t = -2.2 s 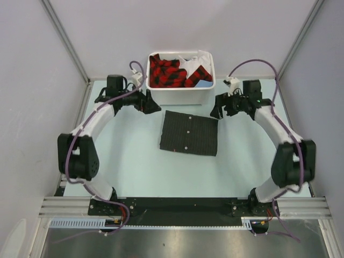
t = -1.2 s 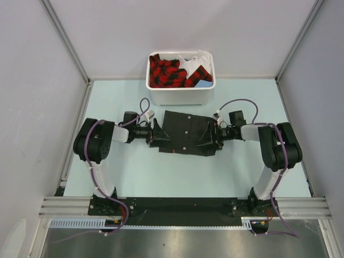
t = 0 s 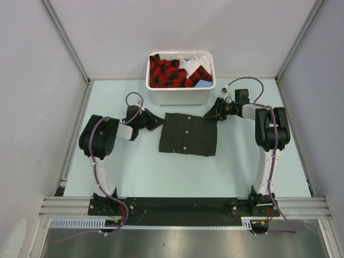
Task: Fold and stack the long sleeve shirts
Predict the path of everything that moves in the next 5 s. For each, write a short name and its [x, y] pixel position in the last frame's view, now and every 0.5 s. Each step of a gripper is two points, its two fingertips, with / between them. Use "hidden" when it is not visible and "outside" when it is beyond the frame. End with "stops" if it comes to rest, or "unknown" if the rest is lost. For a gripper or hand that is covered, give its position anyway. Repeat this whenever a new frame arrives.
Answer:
dark pinstriped button shirt: [189, 134] [189, 134] [189, 134] [189, 134] [190, 136] [192, 144] [193, 147] [193, 147] [194, 147] [184, 140] [168, 131]
robot's left gripper: [165, 120]/[165, 120] [183, 122]/[183, 122] [172, 139]/[172, 139] [160, 137]/[164, 137] [163, 152]/[163, 152] [179, 178]/[181, 180] [165, 122]/[172, 126] [172, 129]/[179, 132] [180, 137]/[184, 138] [178, 137]/[178, 137] [158, 114]/[158, 114]
robot's right gripper: [205, 116]/[207, 118] [195, 131]/[197, 133] [212, 144]/[214, 147] [214, 144]/[221, 147] [213, 155]/[213, 156] [225, 146]/[226, 146] [224, 130]/[233, 130] [206, 138]/[212, 138] [208, 143]/[214, 142] [209, 142]/[215, 142] [215, 133]/[222, 136]

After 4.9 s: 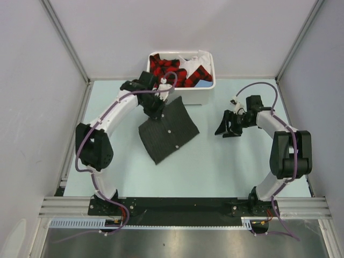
dark pinstriped button shirt: [168, 130] [168, 137] [175, 145] [175, 146] [184, 144] [199, 141] [200, 143] [198, 153] [185, 152] [172, 151] [172, 151]
robot's left gripper: [161, 120]/[161, 120] [174, 142]/[174, 142] [195, 147]/[205, 159] [161, 122]/[170, 127] [156, 130]/[162, 132] [161, 138]/[166, 142] [176, 136]/[181, 136] [175, 162]/[179, 162] [146, 140]/[157, 138] [140, 127]/[148, 126] [151, 134]/[156, 134]
robot's right gripper: [215, 134]/[222, 136] [214, 139]/[221, 149] [215, 148]/[220, 160] [196, 141]/[201, 151] [197, 147]/[197, 147] [220, 138]/[220, 138] [219, 138]/[219, 138] [209, 140]/[209, 140] [179, 137]/[179, 137] [192, 122]/[196, 117] [197, 137]/[201, 137]

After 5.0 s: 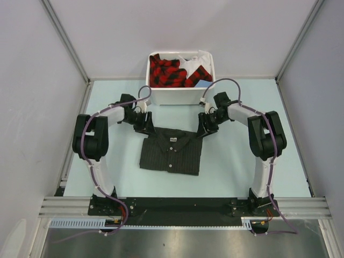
dark pinstriped button shirt: [172, 151] [177, 149] [177, 149] [177, 149] [178, 148] [179, 144] [179, 143] [178, 142] [178, 142] [155, 130] [135, 118]
robot's left gripper: [151, 134]/[156, 134] [156, 140]/[156, 140] [144, 135]/[151, 135] [146, 145]/[152, 145] [150, 147]/[151, 147] [152, 133]/[152, 133] [148, 136]/[151, 136] [146, 151]/[153, 147] [155, 146]/[156, 145] [135, 128]/[135, 128] [116, 110]/[116, 110]
robot's right gripper: [197, 137]/[201, 136] [197, 129]/[197, 129] [203, 124]/[208, 123] [195, 131]/[199, 129] [198, 137]/[198, 136] [202, 127]/[202, 127] [199, 129]/[202, 128] [204, 136]/[209, 137] [201, 131]/[206, 133] [207, 129]/[213, 131] [213, 129]/[220, 131]

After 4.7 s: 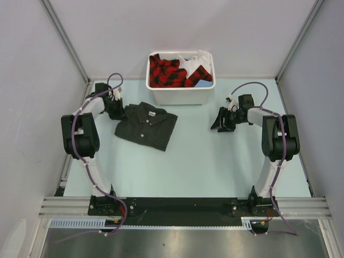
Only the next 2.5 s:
dark pinstriped button shirt: [146, 126] [130, 115] [119, 111] [110, 108] stops
robot's left gripper: [127, 119]/[127, 119] [112, 109]/[112, 109] [100, 103]/[100, 103] [91, 109]/[91, 109] [81, 104]/[95, 100] [116, 81]/[133, 85]
robot's right gripper: [211, 129]/[217, 131] [215, 129]/[221, 131] [216, 125]/[223, 127] [216, 124]/[223, 126] [215, 122]/[227, 125] [237, 103]/[251, 103]

